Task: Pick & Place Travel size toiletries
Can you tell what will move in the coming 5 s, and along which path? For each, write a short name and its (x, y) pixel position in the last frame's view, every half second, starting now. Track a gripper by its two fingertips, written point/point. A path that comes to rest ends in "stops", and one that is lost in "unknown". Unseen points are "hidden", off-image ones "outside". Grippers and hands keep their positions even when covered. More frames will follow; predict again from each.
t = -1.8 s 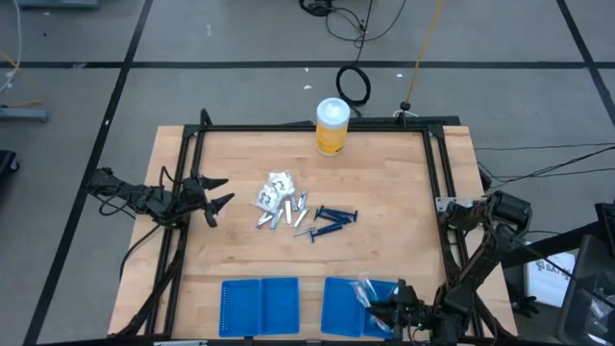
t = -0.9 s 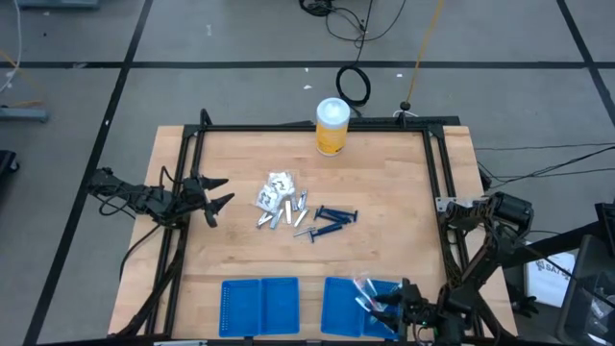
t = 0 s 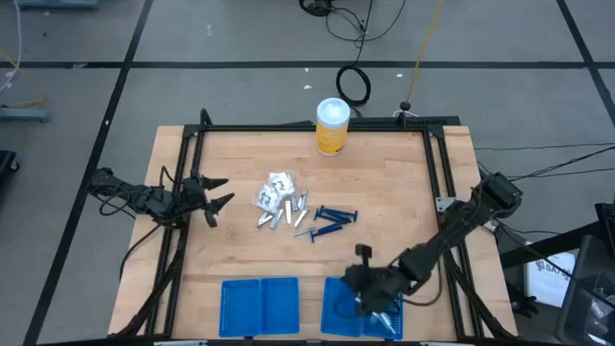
robot's right gripper: (340, 279)/(340, 279) (352, 286)/(352, 286) (362, 304)/(362, 304) (355, 307)/(355, 307) (364, 292)/(364, 292) (365, 290)/(365, 290) (410, 306)/(410, 306) (412, 320)/(412, 320) (406, 297)/(406, 297) (410, 288)/(410, 288) (384, 226)/(384, 226)

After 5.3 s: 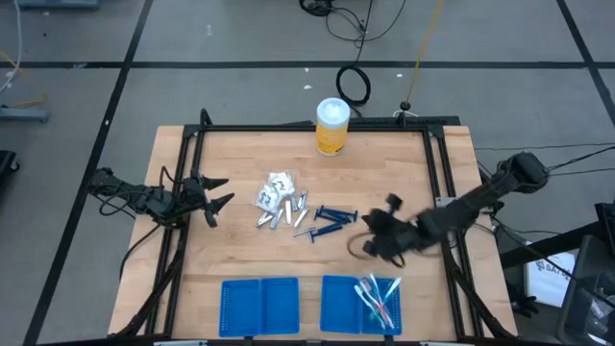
dark blue razor: (341, 213) (341, 213) (341, 213) (341, 213) (340, 211) (338, 220) (341, 275) (344, 318) (335, 310) (335, 306) (336, 305)
robot's right gripper: (363, 214)/(363, 214) (352, 209)/(354, 199) (348, 212)/(349, 204) (351, 217)/(352, 209) (348, 212)/(348, 211) (333, 219)/(333, 218) (347, 288)/(347, 286) (353, 311)/(352, 310) (347, 306)/(343, 303) (338, 301)/(332, 294) (325, 217)/(326, 208)

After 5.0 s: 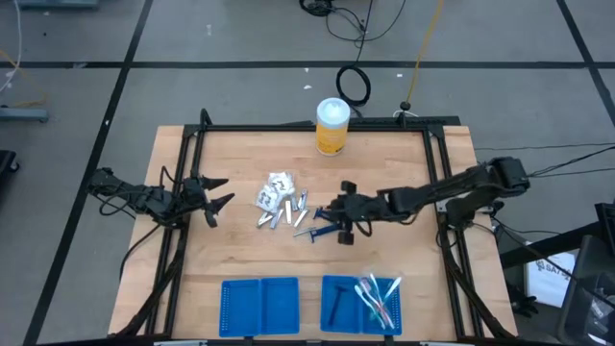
dark blue razor: (331, 218) (331, 218) (331, 218) (332, 218) (330, 221) (341, 283) (343, 308) stops
robot's right gripper: (325, 217)/(326, 208) (327, 217)/(329, 209) (328, 216)/(329, 211) (328, 216)/(328, 214) (323, 220)/(323, 218) (335, 291)/(334, 290) (339, 314)/(336, 312) (337, 311)/(331, 305) (316, 254)/(315, 248) (331, 221)/(333, 211) (335, 216)/(337, 208)

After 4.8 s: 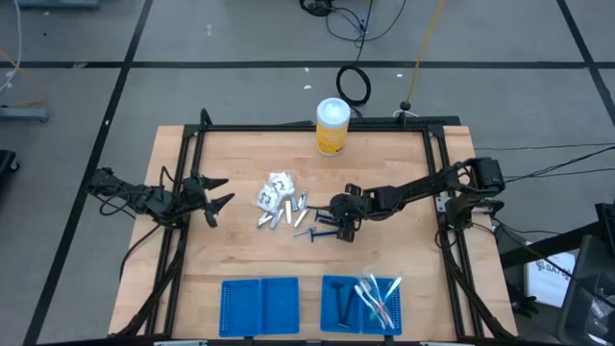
dark blue razor: (332, 218) (335, 216) (337, 214) (337, 214) (336, 215) (332, 233) (327, 262) (345, 309) (340, 309) stops
robot's right gripper: (333, 218)/(335, 210) (338, 213)/(339, 206) (338, 216)/(339, 210) (345, 217)/(345, 216) (340, 216)/(340, 215) (330, 224)/(330, 223) (329, 263)/(329, 261) (349, 307)/(347, 306) (343, 309)/(342, 308) (343, 312)/(337, 307) (325, 285)/(321, 278)

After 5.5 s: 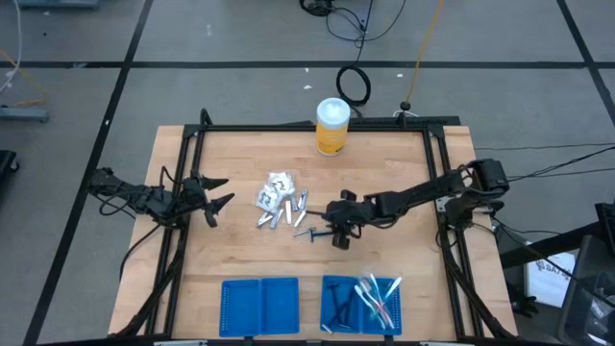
dark blue razor: (337, 224) (337, 223) (337, 223) (338, 221) (340, 216) (339, 215) (335, 230) (330, 245) (326, 259) (335, 300) (336, 315)
robot's right gripper: (326, 225)/(328, 218) (331, 227)/(332, 221) (333, 217)/(334, 211) (334, 215)/(335, 209) (342, 219)/(344, 212) (346, 217)/(347, 213) (341, 215)/(341, 214) (319, 218)/(319, 217) (324, 258)/(323, 257) (340, 299)/(339, 298) (338, 314)/(337, 313)

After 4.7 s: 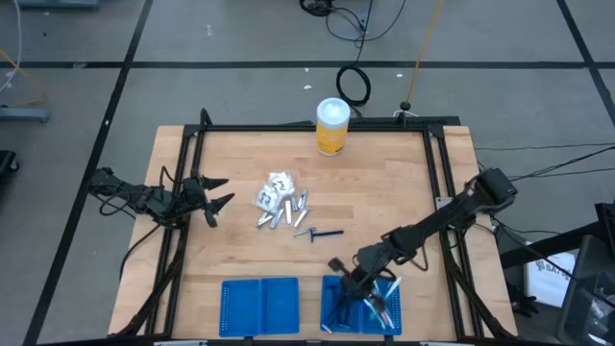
dark blue razor: (327, 234) (327, 234) (327, 234) (327, 234) (327, 234) (327, 234) (327, 234) (327, 234) (325, 235) (325, 257) (326, 284)
robot's right gripper: (337, 306)/(336, 305) (339, 317)/(338, 316) (339, 316)/(336, 314) (338, 318)/(334, 313) (330, 310)/(323, 301) (321, 237)/(321, 226) (324, 236)/(325, 226) (331, 235)/(332, 228) (332, 234)/(332, 232) (321, 247)/(321, 246) (333, 298)/(332, 297)

